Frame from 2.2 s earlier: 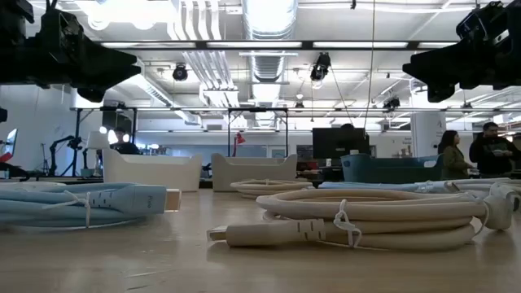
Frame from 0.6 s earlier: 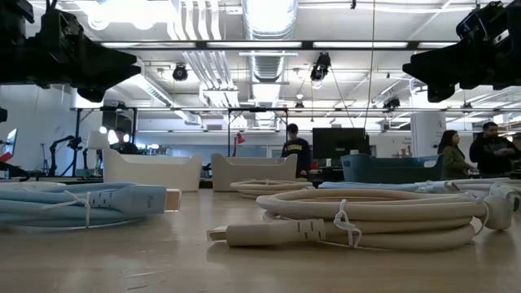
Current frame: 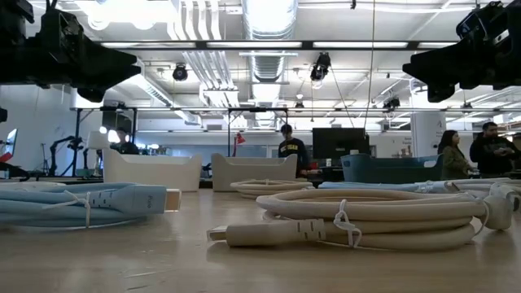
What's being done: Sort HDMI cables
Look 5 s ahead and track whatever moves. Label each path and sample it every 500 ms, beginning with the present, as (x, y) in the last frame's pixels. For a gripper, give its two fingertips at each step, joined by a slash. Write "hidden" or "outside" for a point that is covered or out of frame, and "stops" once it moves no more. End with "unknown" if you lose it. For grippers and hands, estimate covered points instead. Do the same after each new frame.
robot's right gripper: (410, 62)/(403, 69) (410, 62)/(403, 69) (410, 62)/(403, 69) (410, 62)/(403, 69) (410, 62)/(403, 69) (410, 62)/(403, 69) (410, 62)/(403, 69) (410, 62)/(403, 69) (409, 62)/(403, 68) (411, 39)/(405, 48) (413, 26)/(408, 32)

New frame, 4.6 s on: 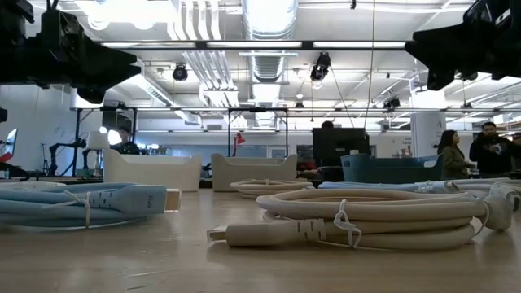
beige coiled HDMI cable: (271, 189) (271, 189) (271, 189) (271, 189) (271, 189) (271, 189) (272, 189) (272, 189) (271, 165) (257, 131) (242, 119)
robot's left gripper: (139, 77)/(137, 68) (139, 84)/(139, 74) (142, 56)/(141, 45) (164, 63)/(164, 54) (182, 89)/(183, 83) (184, 97)/(185, 91) (185, 105)/(186, 100) stops
robot's right gripper: (411, 40)/(404, 48) (414, 25)/(408, 31) outside/(411, 4) (353, 54)/(352, 61) (293, 103)/(295, 105) (272, 138)/(274, 138) (269, 176)/(273, 176) (265, 196)/(269, 195) (270, 188)/(270, 188) (239, 103)/(239, 103) (232, 129)/(232, 129)

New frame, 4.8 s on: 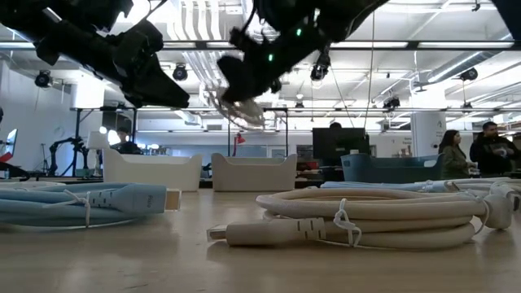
beige coiled HDMI cable: (238, 107) (247, 136) (257, 164) stops
white coiled HDMI cable: (18, 194) (18, 194) (18, 194) (18, 194) (18, 194) (18, 194) (17, 194) (23, 195) (74, 196) (97, 197) (94, 198)
blue Pixio HDMI cable: (73, 205) (73, 205) (73, 205) (73, 205) (73, 205) (73, 205) (73, 205) (83, 206) (132, 211) (158, 216) (162, 220)
beige HDMI cable with white ties: (370, 218) (370, 218) (370, 218) (370, 218) (370, 218) (370, 218) (370, 218) (371, 218) (372, 218) (389, 221) (407, 224)
robot's left gripper: (187, 104)/(188, 98) (187, 104)/(188, 98) (187, 103)/(188, 98) (187, 104)/(188, 99) (176, 121)/(178, 115) (101, 139)/(98, 137) (31, 172)/(25, 172) (46, 203)/(45, 204) (113, 180)/(111, 177) (97, 192)/(93, 191) (104, 185)/(101, 182)
robot's right gripper: (225, 106)/(225, 106) (239, 146)/(239, 146) (243, 156)/(247, 155) (239, 136)/(247, 133) (265, 107)/(272, 105) (305, 124)/(311, 123) (314, 126)/(319, 126) (313, 123)/(316, 124) stops

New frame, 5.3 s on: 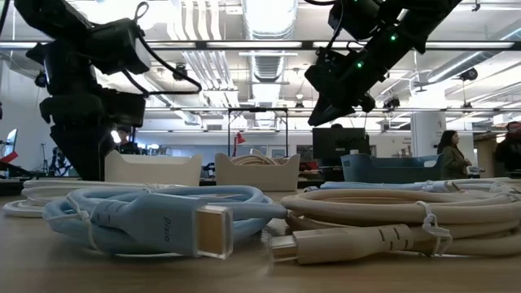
white coiled HDMI cable: (92, 199) (88, 199) (88, 198) (88, 197) (112, 174) (142, 145) (150, 138) (141, 157) (144, 167) stops
robot's left gripper: (100, 187)/(96, 184) (112, 172)/(111, 170) (93, 196)/(91, 193) (93, 203)/(92, 203) (150, 134)/(151, 135) (160, 86)/(161, 87) (134, 112)/(135, 114) (128, 128)/(129, 129) (125, 129)/(131, 137) (136, 118)/(143, 126) (153, 130)/(159, 136)
robot's right gripper: (311, 124)/(314, 124) (311, 124)/(314, 124) (312, 125)/(315, 125) (313, 127)/(316, 127) (314, 128)/(317, 129) (314, 135)/(317, 135) (314, 135)/(317, 135) (314, 135)/(317, 135) (313, 135)/(316, 136) (309, 135)/(313, 135) (315, 140)/(320, 141)

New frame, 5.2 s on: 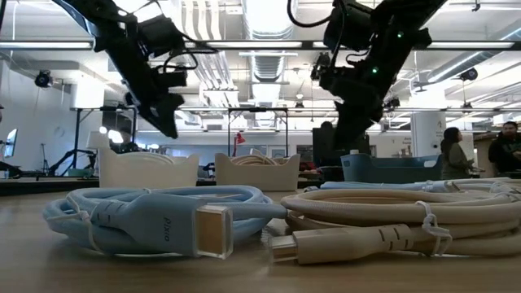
blue tightly coiled HDMI cable: (373, 191) (373, 191) (362, 192) (346, 179) (342, 140) (358, 118) (380, 142) (381, 160) (385, 171) stops
robot's left gripper: (168, 133)/(174, 135) (178, 130)/(184, 131) (178, 130)/(184, 131) (178, 130)/(184, 131) (178, 130)/(184, 132) (178, 130)/(184, 131) (179, 129)/(186, 130) (179, 129)/(186, 130) (179, 129)/(186, 130) (180, 129)/(186, 130) (188, 130)/(193, 129)
robot's right gripper: (336, 148)/(339, 149) (348, 181)/(351, 179) (350, 194)/(353, 192) (346, 187)/(346, 187) (339, 120)/(340, 120) (383, 101)/(383, 101) (392, 124)/(393, 124) (396, 145)/(399, 143) (390, 145)/(398, 140) (355, 125)/(363, 122) (333, 117)/(337, 119)

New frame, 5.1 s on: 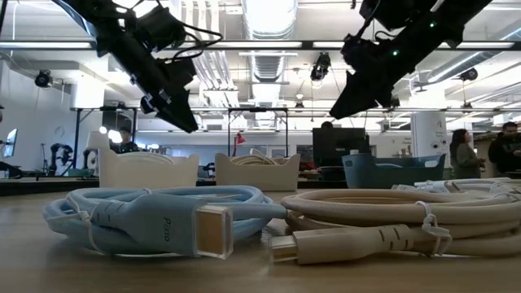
blue loosely coiled HDMI cable: hidden hidden hidden hidden hidden hidden hidden hidden (428, 122) (384, 121) (388, 128)
robot's right gripper: (332, 115)/(336, 118) (368, 88)/(361, 99) (515, 65)/(491, 90) outside outside outside outside (501, 130)/(500, 130) (396, 101)/(396, 101) (390, 99)/(390, 98) (397, 116)/(397, 115)

